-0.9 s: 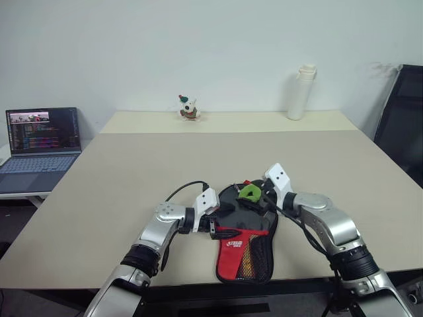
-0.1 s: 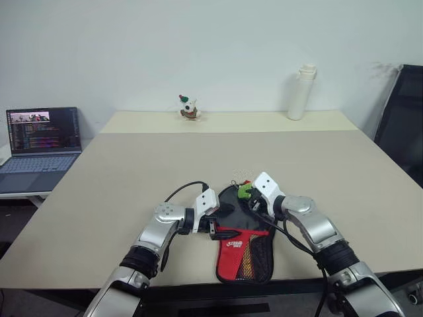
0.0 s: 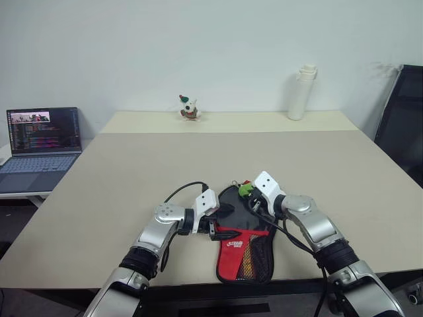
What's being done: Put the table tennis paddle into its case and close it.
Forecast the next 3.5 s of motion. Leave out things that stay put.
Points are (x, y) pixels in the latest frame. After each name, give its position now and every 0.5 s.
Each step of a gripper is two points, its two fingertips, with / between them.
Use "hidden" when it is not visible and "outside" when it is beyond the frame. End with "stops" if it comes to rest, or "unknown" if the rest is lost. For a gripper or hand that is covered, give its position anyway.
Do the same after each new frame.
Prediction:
green plush zipper charm: (247, 190) (254, 173) (264, 175) (279, 178) (304, 198) (306, 242) (298, 295) (298, 312)
black and red paddle case: (247, 232) (248, 232) (249, 232) (254, 234) (260, 235) (263, 236) (266, 238) (267, 238)
left gripper: (235, 208)/(241, 233) (235, 209)/(242, 234) (236, 209)/(243, 234) (241, 209)/(247, 234) (247, 210)/(253, 236) (251, 211)/(256, 236) (253, 212)/(259, 237) (254, 212)/(260, 238)
right gripper: (244, 195)/(251, 188) (252, 176)/(257, 171) (262, 177)/(267, 172) (278, 180)/(282, 174) (305, 201)/(309, 196) (308, 245)/(312, 241) (300, 297)/(304, 293) (297, 313)/(299, 303)

